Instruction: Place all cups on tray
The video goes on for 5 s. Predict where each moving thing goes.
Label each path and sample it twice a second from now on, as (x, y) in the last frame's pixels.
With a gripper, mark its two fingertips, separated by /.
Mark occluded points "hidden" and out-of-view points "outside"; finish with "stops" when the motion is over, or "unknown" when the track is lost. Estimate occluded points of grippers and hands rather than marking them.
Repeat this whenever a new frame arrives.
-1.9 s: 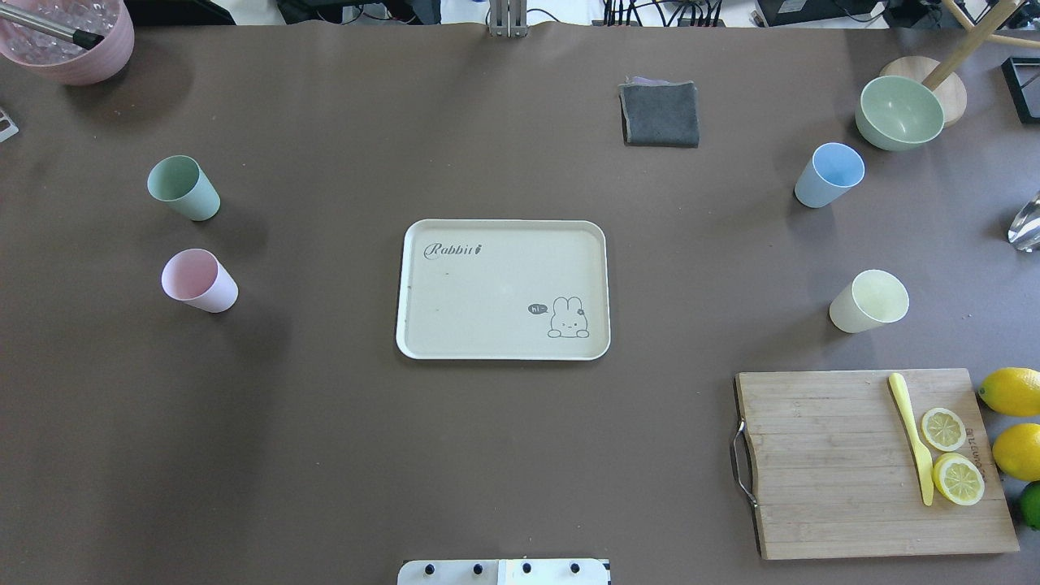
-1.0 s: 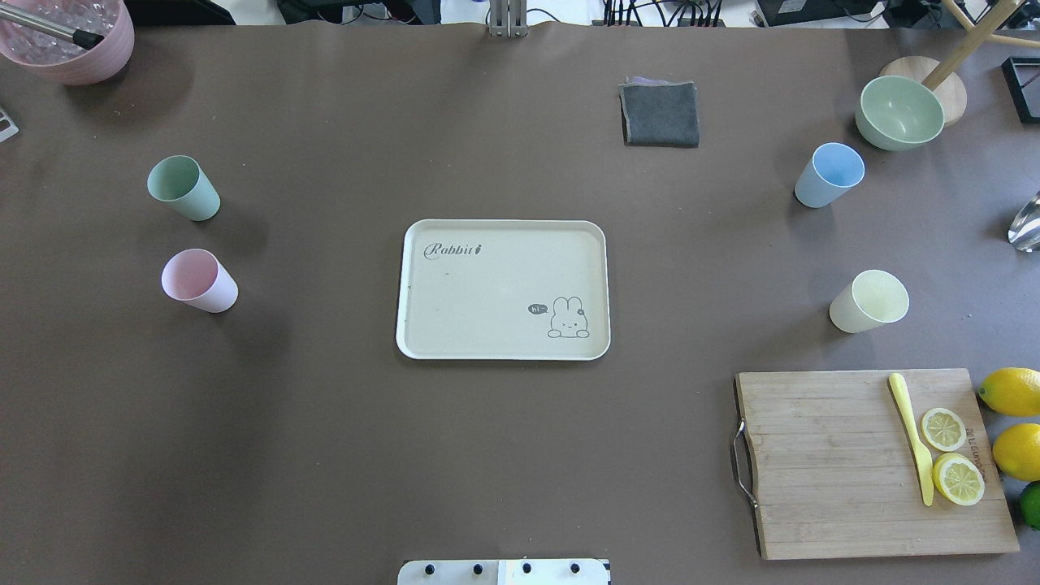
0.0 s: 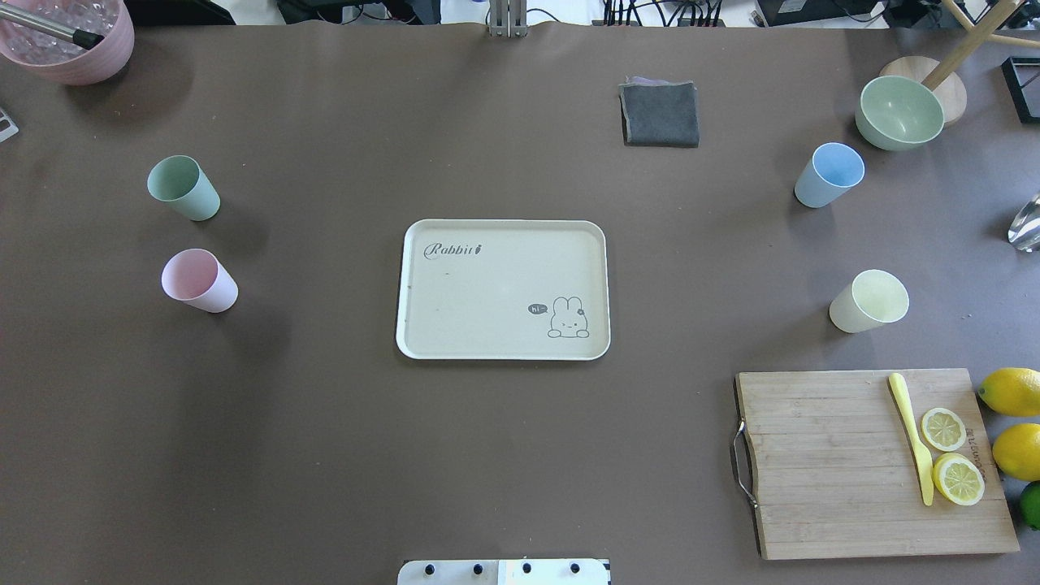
pink cup: (200, 281) (200, 281) (200, 281) (207, 283) (216, 286) (225, 293) (252, 286) (368, 278) (417, 303) (435, 318) (433, 319)
robot's left gripper: outside outside/(10, 175) (83, 250)/(134, 253) (146, 273)/(185, 276) (211, 299)/(215, 299) (215, 301)/(217, 301) (240, 288)/(242, 288) (356, 284)/(358, 284) (410, 309)/(412, 309) (403, 314)/(429, 316) (325, 230)/(390, 240)
robot's right gripper: outside outside (1031, 214)/outside (1014, 218)/outside (1015, 219)/outside (1015, 218)/outside (1015, 218)/outside (1012, 217)/outside (988, 192)/outside (958, 167)/(1022, 167) (920, 124)/(982, 126)

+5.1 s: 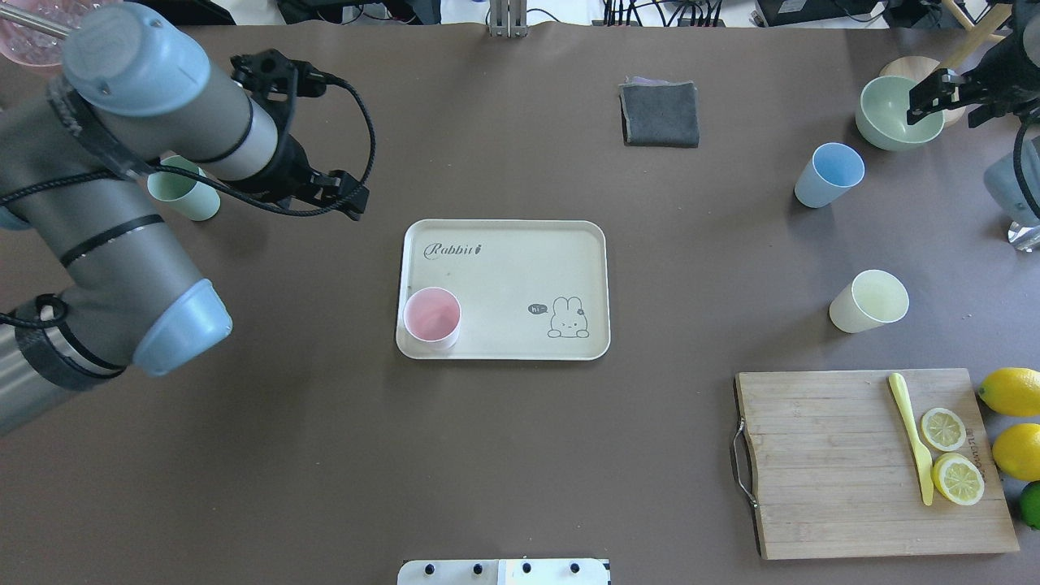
blue cup: (829, 174) (829, 174) (829, 174) (829, 174) (765, 152) (650, 187) (561, 237) (561, 248) stops
robot's left gripper: (293, 202)/(357, 213) (252, 173)/(317, 187) (249, 171)/(314, 186) (249, 171)/(314, 185) (244, 166)/(308, 182) (187, 126)/(250, 147) (161, 110)/(221, 133) (155, 110)/(213, 133) (124, 106)/(178, 131) (137, 140)/(184, 165) (144, 173)/(182, 195)
robot's right gripper: (910, 120)/(968, 122) (860, 154)/(910, 156) (842, 176)/(882, 178) (842, 175)/(846, 176) (788, 154)/(789, 155) (669, 194)/(671, 195) (584, 247)/(586, 248) (567, 237)/(593, 250) (624, 167)/(689, 194) (774, 126)/(848, 147) (829, 121)/(905, 138)

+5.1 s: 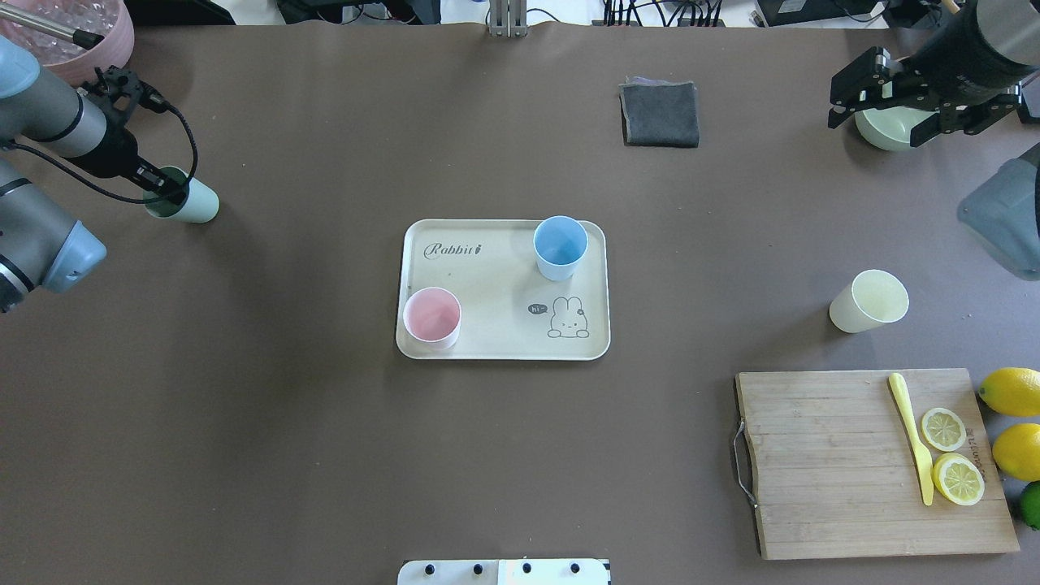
green cup: (180, 195) (212, 186) (304, 196) (374, 211) (431, 228) (445, 232) stops
pale yellow cup: (869, 301) (869, 301) (869, 301) (869, 301) (869, 301) (869, 301) (869, 301) (869, 301) (864, 300) (805, 283) (694, 268)
robot's left gripper: (150, 179)/(182, 198) (197, 184)/(198, 185) (275, 184)/(277, 185) (401, 230)/(403, 230) (421, 223)/(430, 224) (381, 177)/(432, 185) (289, 143)/(350, 160) (279, 140)/(339, 157) (276, 140)/(337, 156) (268, 136)/(329, 153) (170, 98)/(229, 121)
robot's right gripper: (833, 123)/(909, 139) (871, 144)/(947, 153) (916, 168)/(993, 172) (980, 218)/outside (979, 230)/outside (934, 246)/(1001, 248) (902, 275)/(964, 276) (877, 290)/(928, 291) (860, 296)/(896, 299) (837, 291)/(839, 292) (701, 276)/(703, 277)

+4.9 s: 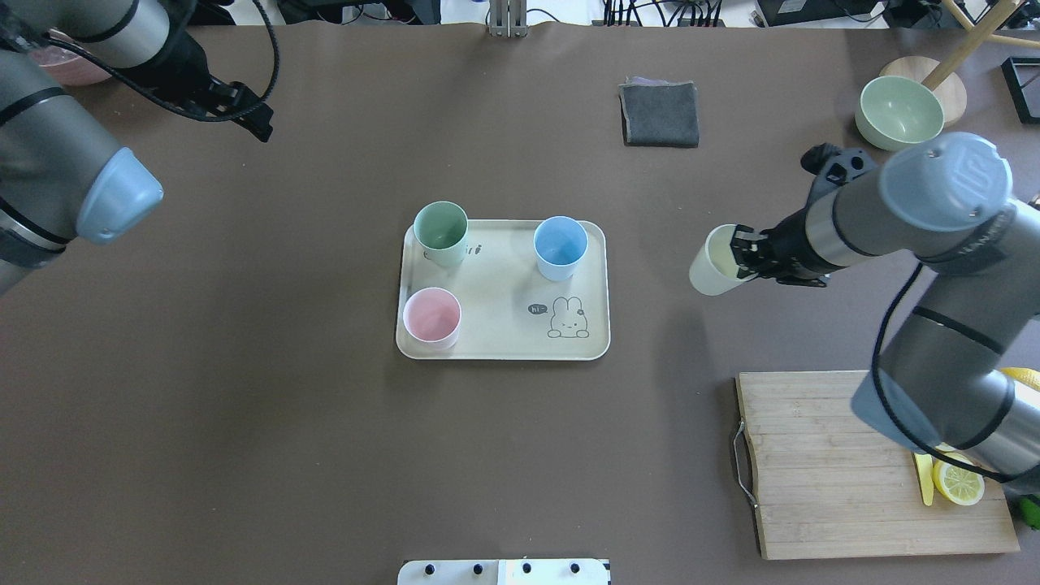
pale yellow cup: (725, 260) (618, 287) (585, 307) (574, 318) stops
robot's left gripper: (206, 112)/(265, 133) (86, 66)/(141, 96) (61, 63)/(117, 94) (43, 77)/(98, 106) outside outside outside outside outside outside outside
robot's right gripper: (744, 274)/(747, 275) (629, 303)/(631, 304) (592, 318)/(601, 322) (599, 262)/(651, 285) (740, 177)/(808, 190) (1023, 160)/outside outside outside outside outside outside

